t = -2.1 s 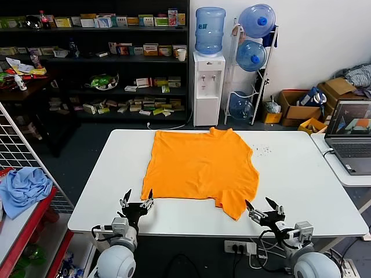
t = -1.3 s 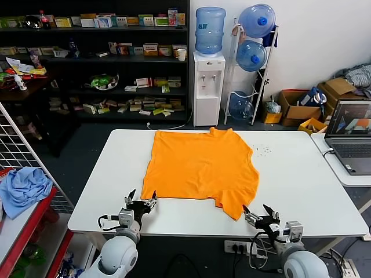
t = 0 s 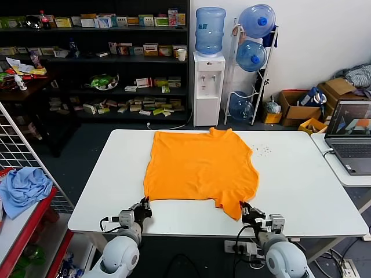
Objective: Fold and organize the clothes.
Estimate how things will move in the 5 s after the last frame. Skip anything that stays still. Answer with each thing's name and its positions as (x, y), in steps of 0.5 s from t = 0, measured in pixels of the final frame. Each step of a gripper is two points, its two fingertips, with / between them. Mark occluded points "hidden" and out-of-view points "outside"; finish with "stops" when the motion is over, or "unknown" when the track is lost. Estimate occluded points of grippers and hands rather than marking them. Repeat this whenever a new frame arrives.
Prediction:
orange T-shirt: (203, 169) (203, 174) (207, 182) (207, 176) (207, 171) (207, 171) (207, 171) (207, 171) (207, 174) (209, 181) (209, 189)
left gripper: (146, 197)/(148, 196) (143, 199)/(145, 199) (140, 203)/(143, 202) (145, 188)/(148, 188) (147, 180)/(152, 180) (145, 180)/(154, 181) (139, 187)/(157, 188) (143, 191)/(156, 191) (145, 196)/(150, 196) (143, 202)/(145, 202) (139, 208)/(144, 208)
right gripper: (239, 201)/(243, 201) (250, 204)/(253, 205) (264, 213)/(266, 213) (262, 192)/(265, 193) (257, 177)/(261, 176) (252, 179)/(262, 177) (253, 196)/(272, 192) (256, 199)/(268, 197) (264, 201)/(268, 201) (273, 208)/(275, 208) (273, 212)/(279, 211)

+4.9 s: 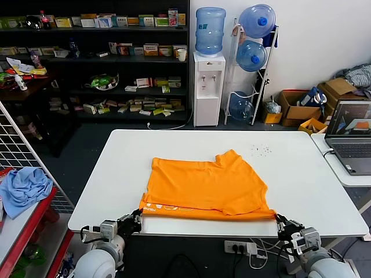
orange T-shirt: (209, 189) (209, 191) (209, 191) (209, 191) (209, 191) (209, 191) (208, 191) (206, 192) (205, 196) (207, 203) (207, 204)
left gripper: (140, 209)/(143, 209) (134, 202)/(148, 204) (140, 173)/(159, 175) (145, 161)/(162, 162) (150, 160)/(162, 158) (153, 163)/(158, 161) (151, 164)/(153, 163) (146, 168)/(148, 167) (141, 173)/(144, 171) (145, 192)/(149, 192) (142, 192)/(152, 193)
right gripper: (275, 214)/(278, 214) (268, 205)/(285, 202) (256, 177)/(277, 174) (246, 161)/(264, 159) (237, 155)/(252, 155) (233, 156)/(242, 156) (235, 157)/(239, 158) (241, 160)/(243, 161) (254, 171)/(256, 171) (258, 193)/(262, 193) (256, 201)/(266, 198)

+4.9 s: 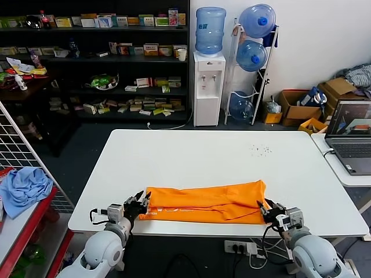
orange T-shirt: (207, 204) (207, 204) (191, 201) (175, 198) (159, 196) (160, 196) (167, 196) (172, 196) stops
left gripper: (143, 191)/(151, 192) (138, 197)/(155, 198) (126, 193)/(138, 193) (113, 189)/(120, 189) (101, 185)/(103, 184) (119, 184)/(121, 183) (151, 185)/(153, 183) (180, 183)/(184, 183) (184, 181)/(196, 182) (157, 184)/(173, 186) (140, 188)/(157, 190)
right gripper: (257, 200)/(265, 198) (250, 204)/(270, 199) (251, 200)/(272, 195) (252, 195)/(273, 190) (253, 191)/(275, 186) (256, 188)/(278, 183) (257, 187)/(279, 183) (254, 187)/(276, 183) (252, 187)/(274, 183) (253, 189)/(275, 184) (253, 192)/(274, 187)

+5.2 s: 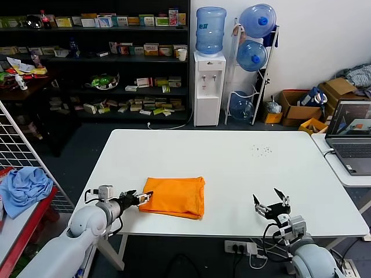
orange T-shirt: (173, 197) (173, 197) (174, 197) (161, 197) (114, 189) (89, 183) (64, 176) (88, 182) (112, 185) (138, 185) (163, 184)
left gripper: (136, 191)/(153, 192) (147, 192)/(158, 191) (152, 194)/(157, 193) (139, 194)/(141, 193) (92, 186)/(95, 185) (74, 177)/(76, 175) (56, 167)/(57, 165) (95, 178)/(97, 177) (135, 181)/(138, 180) (151, 178)/(159, 177) (166, 175)/(181, 175)
right gripper: (253, 194)/(274, 188) (251, 192)/(272, 186) (250, 192)/(271, 186) (248, 191)/(270, 186) (241, 188)/(263, 182) (237, 189)/(259, 183) (234, 191)/(254, 184) (233, 192)/(254, 186) (237, 193)/(258, 187) (244, 193)/(265, 187) (251, 193)/(272, 187)

